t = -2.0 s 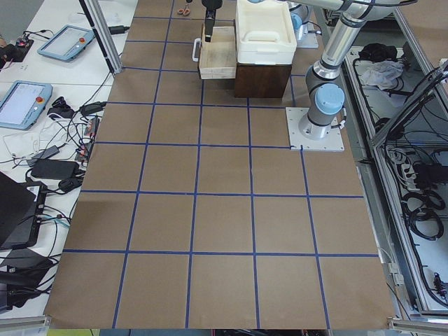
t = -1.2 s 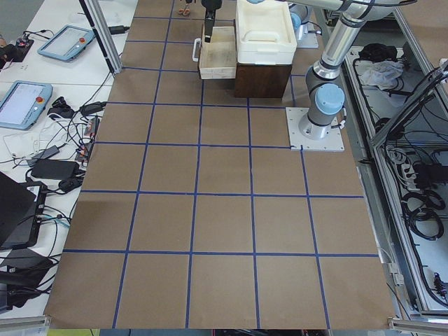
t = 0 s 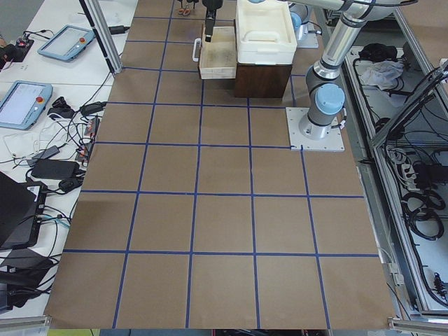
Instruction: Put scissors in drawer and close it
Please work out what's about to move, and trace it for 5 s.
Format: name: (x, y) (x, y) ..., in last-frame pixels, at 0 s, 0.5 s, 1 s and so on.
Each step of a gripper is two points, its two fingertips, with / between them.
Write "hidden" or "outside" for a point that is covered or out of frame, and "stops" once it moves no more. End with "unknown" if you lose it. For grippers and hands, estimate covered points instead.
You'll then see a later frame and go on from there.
orange-handled scissors: (185, 9) (186, 6) (187, 3) hidden hidden hidden hidden (206, 34) (214, 43) (215, 48) (216, 54)
left gripper: (181, 7)/(194, 9) (184, 5)/(191, 6) (186, 3)/(189, 3) outside outside outside outside (204, 31)/(208, 32) (212, 40)/(216, 40) (210, 41)/(219, 40) (207, 40)/(222, 40)

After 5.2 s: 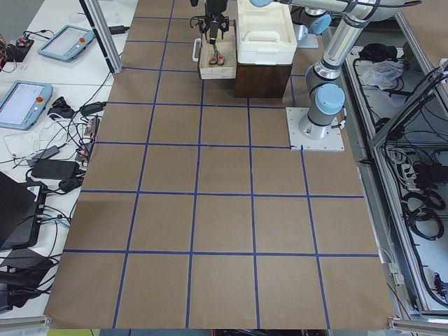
left gripper: (206, 40)/(223, 39) (205, 25)/(222, 25) outside outside outside outside outside outside outside outside outside
right gripper: (212, 44)/(213, 39) (212, 45)/(212, 40) (208, 46)/(209, 40) (204, 46)/(204, 41) (194, 49)/(195, 43) (185, 51)/(185, 45) (181, 54)/(182, 48) (181, 58)/(182, 52) (182, 62)/(183, 56) (185, 64)/(185, 58) (187, 64)/(187, 58)

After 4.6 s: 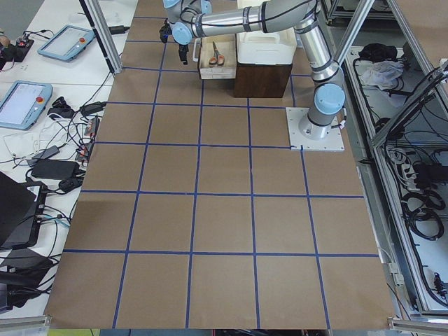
orange-handled scissors: (216, 55) (216, 55) (216, 55) (218, 55) (220, 55) (222, 55) (224, 55) (226, 55) (229, 55) (233, 55) (236, 55)
wooden drawer with white handle: (218, 52) (218, 52) (218, 52) (219, 52) (221, 52) (224, 52) (226, 52) (229, 52) (231, 52) (236, 52) (240, 52)
right gripper: (186, 64)/(186, 58) (188, 64)/(188, 58) (191, 64)/(191, 58) (193, 64)/(193, 58) (194, 63)/(194, 57) (195, 62)/(195, 56) (197, 61)/(197, 55) (200, 59)/(200, 53) (203, 58)/(203, 52) (208, 56)/(208, 50) (213, 55)/(213, 49)

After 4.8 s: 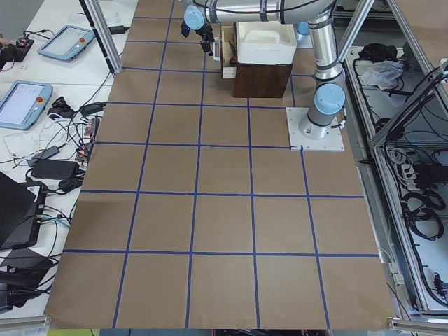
wooden drawer with white handle: (239, 52) (241, 52) (243, 52) (244, 52) (244, 52) (244, 52) (244, 52) (245, 52) (246, 52) stops
right gripper: (211, 55)/(211, 50) (215, 55)/(215, 49) (219, 54)/(219, 49) (223, 54)/(223, 48) (219, 55)/(218, 49) (214, 56)/(213, 50) (209, 57)/(209, 51) (212, 57)/(212, 52) (216, 58)/(215, 53) (218, 59)/(218, 53) (221, 59)/(220, 54)

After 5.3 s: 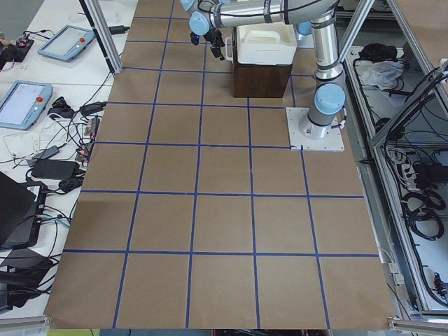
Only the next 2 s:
right gripper: (223, 60)/(222, 54) (216, 53)/(216, 48) (210, 47)/(210, 42) (206, 47)/(207, 41) (204, 48)/(205, 42)

